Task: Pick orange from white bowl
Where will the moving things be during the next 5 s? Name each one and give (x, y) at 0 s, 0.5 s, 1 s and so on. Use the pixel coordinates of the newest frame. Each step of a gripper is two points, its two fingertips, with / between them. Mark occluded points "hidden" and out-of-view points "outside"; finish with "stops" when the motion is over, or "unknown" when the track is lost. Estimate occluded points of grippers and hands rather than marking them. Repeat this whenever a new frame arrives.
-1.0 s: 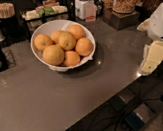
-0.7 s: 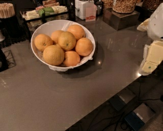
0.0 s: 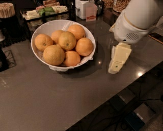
robot gripper: (112, 72)/(110, 31) (94, 70)/(93, 30) (94, 65)/(92, 26) (91, 58)/(86, 20) (89, 52)/(83, 16) (88, 52)/(81, 16) (84, 52)/(77, 17) (77, 51)/(70, 20) (73, 50)/(65, 22) (71, 48)/(65, 25) (72, 50)/(65, 24)

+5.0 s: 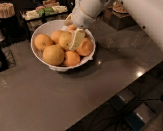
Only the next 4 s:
yellowish orange: (67, 41) (67, 41) (67, 41) (67, 41) (67, 41) (66, 40) (66, 40) (62, 36) (51, 25)
robot gripper: (72, 50)/(65, 24) (71, 51)/(65, 27) (70, 52)/(64, 30) (70, 53)/(64, 32) (70, 52)/(64, 32) (69, 51)/(64, 32) (68, 50)/(63, 32) (64, 46)/(59, 27) (55, 38)/(48, 13)

